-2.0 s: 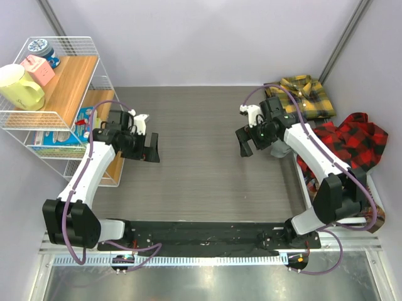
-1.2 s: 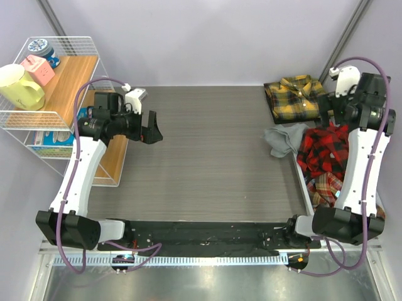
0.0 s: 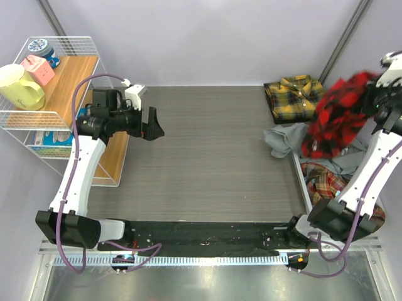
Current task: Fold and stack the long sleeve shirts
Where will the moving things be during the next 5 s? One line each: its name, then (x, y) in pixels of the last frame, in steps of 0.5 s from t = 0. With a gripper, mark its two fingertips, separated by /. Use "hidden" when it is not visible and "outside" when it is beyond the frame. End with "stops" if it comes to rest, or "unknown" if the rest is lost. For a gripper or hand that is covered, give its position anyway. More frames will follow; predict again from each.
red and black plaid shirt: (338, 115) (253, 136) (201, 149) (201, 148) (198, 147) (206, 146) (209, 155) (209, 157) (209, 155) (215, 148) (215, 146)
robot's left gripper: (146, 126)/(164, 132) (139, 121)/(159, 125) (155, 142)/(171, 149) (179, 157)/(185, 162) (146, 136)/(146, 136) (164, 140)/(164, 140) (183, 177)/(183, 177) (180, 179)/(180, 179) (174, 180)/(174, 180) (199, 176)/(199, 176) (201, 136)/(208, 136)
robot's right gripper: (362, 98)/(362, 98) (261, 61)/(270, 58) (245, 136)/(260, 133) (228, 144)/(238, 141) (238, 149)/(238, 149) (244, 129)/(251, 127) (221, 136)/(231, 130) (220, 165)/(221, 164) (241, 105)/(241, 105) (237, 74)/(237, 74) (246, 82)/(246, 82)

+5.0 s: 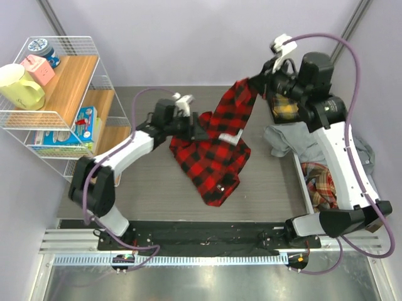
red and black plaid shirt: (215, 145) (203, 164) (202, 172) (202, 172) (213, 162) (226, 161) (241, 163) (250, 164) (250, 164) (250, 164) (246, 155)
robot's left gripper: (201, 136)/(208, 136) (163, 141)/(172, 143) (163, 143)/(171, 149) (162, 146)/(170, 153) (160, 145)/(168, 153) (172, 136)/(178, 146) (203, 122)/(206, 136) (225, 135)/(221, 149) (215, 154)/(209, 164) (219, 157)/(213, 167) (218, 155)/(217, 157)
robot's right gripper: (246, 82)/(246, 82) (194, 198)/(194, 187) (210, 166)/(217, 159) (213, 172)/(220, 165) (221, 151)/(221, 151) (278, 104)/(278, 104) (271, 169)/(271, 169) (273, 201)/(273, 201) (276, 200)/(276, 200) stops

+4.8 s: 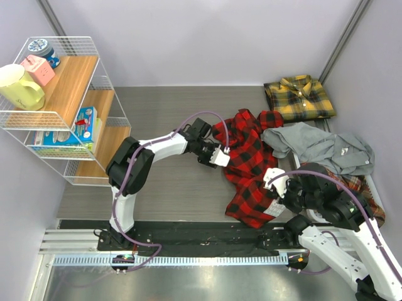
red and black plaid shirt: (250, 164) (241, 140) (231, 116) (228, 117) (224, 98) (241, 118) (217, 157) (210, 169) stops
robot's left gripper: (220, 155)/(216, 165) (207, 143)/(207, 143) (146, 68)/(146, 68) (138, 104)/(138, 104) (124, 77)/(124, 77) (57, 82)/(57, 82) (136, 84)/(136, 84) (145, 93)/(158, 104) (155, 139)/(167, 149) (157, 141)/(169, 150) (158, 129)/(170, 138)
robot's right gripper: (277, 199)/(277, 199) (286, 176)/(286, 176) (295, 58)/(295, 58) (291, 84)/(291, 84) (316, 31)/(316, 31) outside (288, 49)/(288, 49) (250, 84)/(263, 69) (263, 119)/(278, 110) (271, 144)/(279, 140) (273, 142)/(273, 142)

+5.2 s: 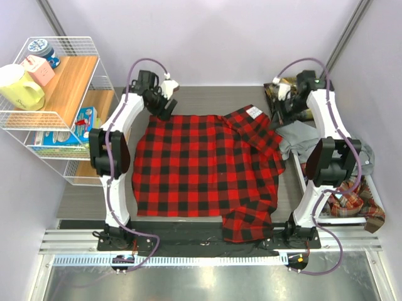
red and black plaid shirt: (209, 170) (209, 167) (209, 167) (209, 165) (209, 164) (209, 164) (209, 164) (209, 163) (209, 166) (210, 178) (210, 179)
robot's left gripper: (160, 111)/(170, 119) (159, 112)/(163, 118) (154, 113)/(157, 117) (154, 113)/(154, 113) (152, 104)/(155, 107) (152, 112)/(157, 116) (154, 116)/(155, 117) (155, 114)/(155, 114) (151, 115)/(151, 115) (149, 144)/(149, 145) (147, 143)/(150, 157)
robot's right gripper: (269, 129)/(269, 129) (259, 86)/(259, 86) (253, 84)/(253, 84) (252, 62)/(252, 62) (256, 73)/(256, 73) (254, 76)/(254, 76) (253, 75)/(253, 75) (255, 68)/(255, 68) (260, 96)/(260, 96) (264, 151)/(264, 151) (249, 155)/(249, 155)

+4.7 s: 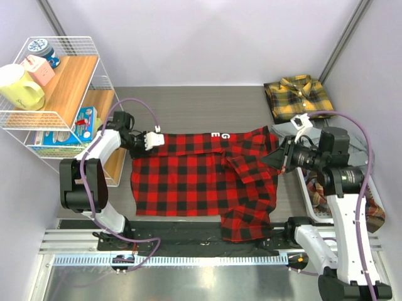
red and black plaid shirt: (210, 178) (210, 179) (210, 179) (210, 179) (210, 179) (210, 179) (210, 179) (210, 179) (207, 178) (195, 173) (198, 169)
robot's left gripper: (147, 149)/(148, 157) (146, 140)/(152, 155) (151, 148)/(161, 158) (204, 157)/(211, 169) (220, 156)/(224, 167) (209, 152)/(209, 152) (183, 146)/(183, 146) (162, 146)/(170, 148) (161, 151)/(167, 154) (147, 147)/(154, 150) (150, 144)/(158, 147)
robot's right gripper: (261, 159)/(261, 159) (229, 155)/(229, 155) (204, 142)/(210, 140) (237, 141)/(243, 140) (243, 150)/(249, 150) (244, 152)/(252, 151) (243, 145)/(252, 143) (246, 141)/(253, 140) (242, 138)/(250, 136) (244, 133)/(250, 131) (250, 138)/(254, 137)

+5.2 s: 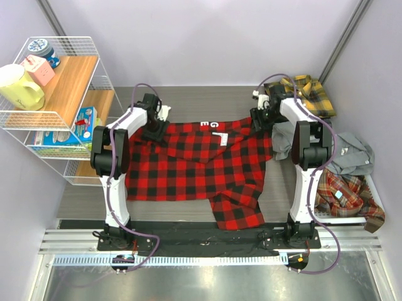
red and black plaid shirt: (201, 166) (201, 166) (202, 163) (206, 156) stops
robot's left gripper: (153, 141)/(161, 144) (153, 141)/(161, 144) (154, 139)/(161, 142) (162, 134)/(170, 138) (152, 168)/(160, 178) (144, 183)/(150, 195) (141, 180)/(143, 192) (140, 187)/(140, 188) (138, 176)/(139, 181) (139, 183)/(140, 192) (140, 186)/(140, 186)
robot's right gripper: (251, 134)/(258, 133) (249, 118)/(256, 118) (253, 120)/(256, 119) (248, 114)/(260, 112) (255, 181)/(259, 171) (261, 206)/(263, 194) (258, 202)/(260, 194) (261, 197)/(261, 197) (261, 191)/(261, 191) (259, 189)/(259, 189) (260, 187)/(260, 187)

